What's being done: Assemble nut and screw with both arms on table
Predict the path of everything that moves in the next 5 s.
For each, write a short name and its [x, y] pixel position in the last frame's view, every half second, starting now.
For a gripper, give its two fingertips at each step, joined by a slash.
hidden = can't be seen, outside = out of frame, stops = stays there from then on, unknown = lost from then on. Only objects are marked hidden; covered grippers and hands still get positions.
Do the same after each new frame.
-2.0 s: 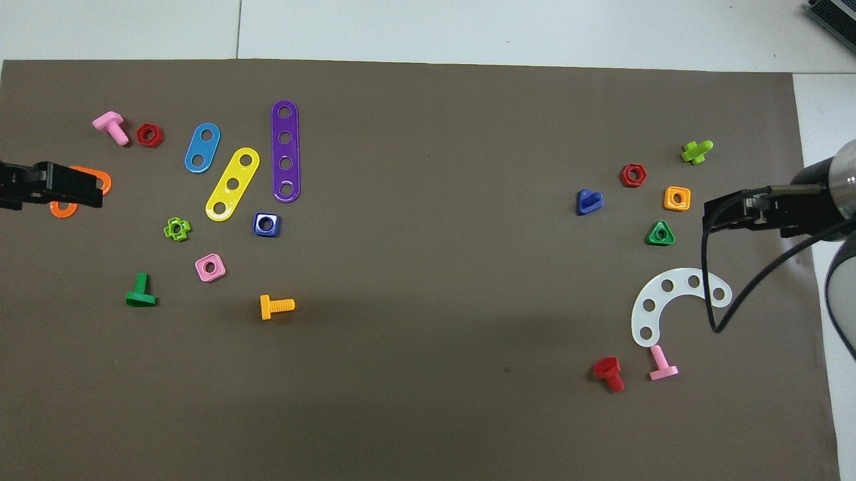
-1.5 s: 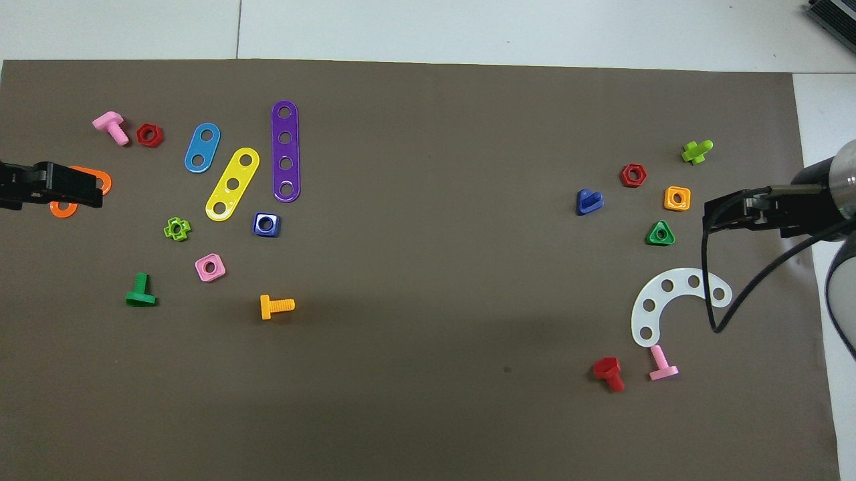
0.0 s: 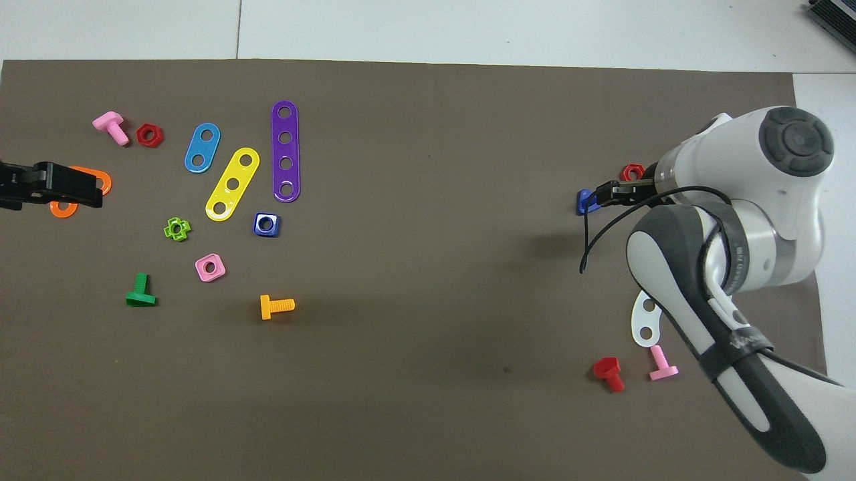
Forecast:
blue triangular-head screw: [588, 202] [588, 202] [588, 202] [588, 202] [588, 202] [573, 205] [525, 218] hidden hidden hidden [417, 254]
robot's right gripper: [654, 199]/[609, 199] [628, 188]/[594, 190] [617, 189]/[584, 193] [611, 188]/[580, 192] [600, 189]/[591, 190] [590, 190]/[582, 191] [522, 211]/[513, 210] [459, 233]/[450, 233] [421, 248]/[412, 248] [433, 238]/[409, 238] [525, 205]/[471, 196]

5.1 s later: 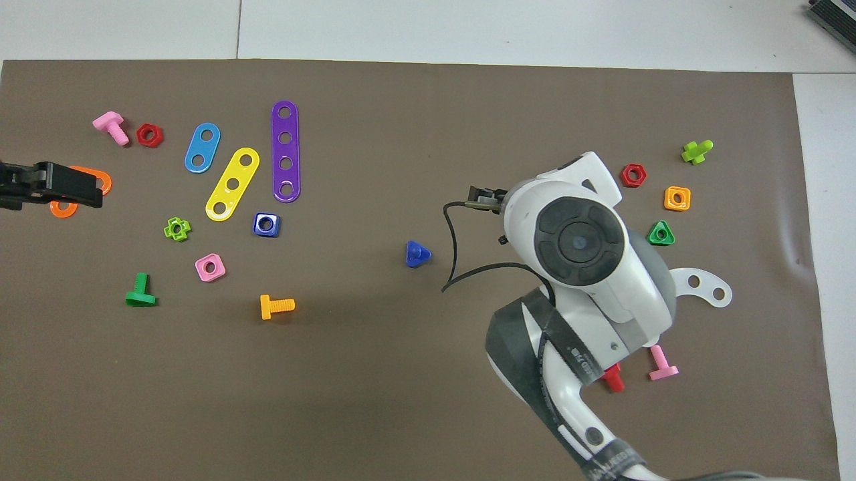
blue square nut: [266, 224] [266, 224] [266, 224] [266, 224] [266, 224] [266, 224] [275, 218] [294, 212] [310, 212] hidden hidden
robot's left gripper: [91, 197]/[15, 201] [100, 196]/[24, 199] [194, 187]/[133, 185] [265, 187]/[217, 183] [282, 211]/[241, 203] [285, 226]/[254, 219] [278, 228]/[256, 224] [331, 213]/[309, 212] [429, 247]/[405, 248] [429, 255]/[406, 256] [428, 260]/[405, 260]
robot's right gripper: [547, 206]/[491, 195] [691, 201]/[628, 187] [789, 190]/[718, 183] [786, 213]/[714, 208] stops

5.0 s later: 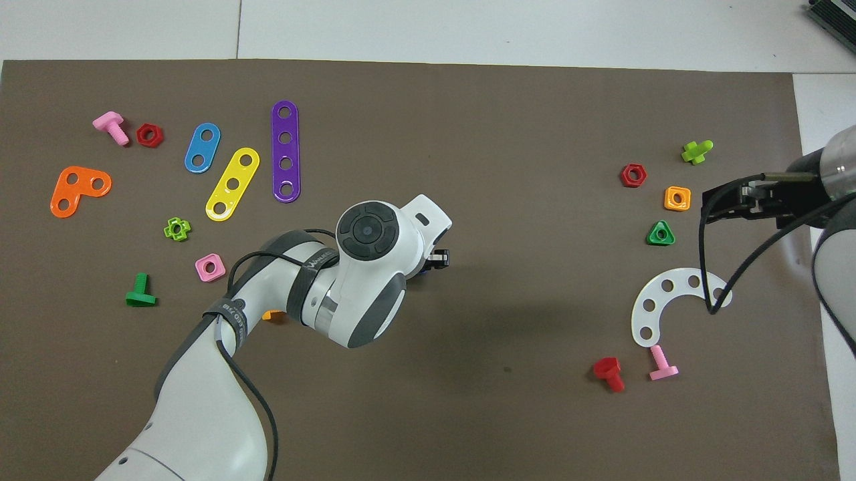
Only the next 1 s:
robot's left gripper: [428, 260]/[405, 261] [400, 200]/[355, 206] [176, 161]/[122, 163]

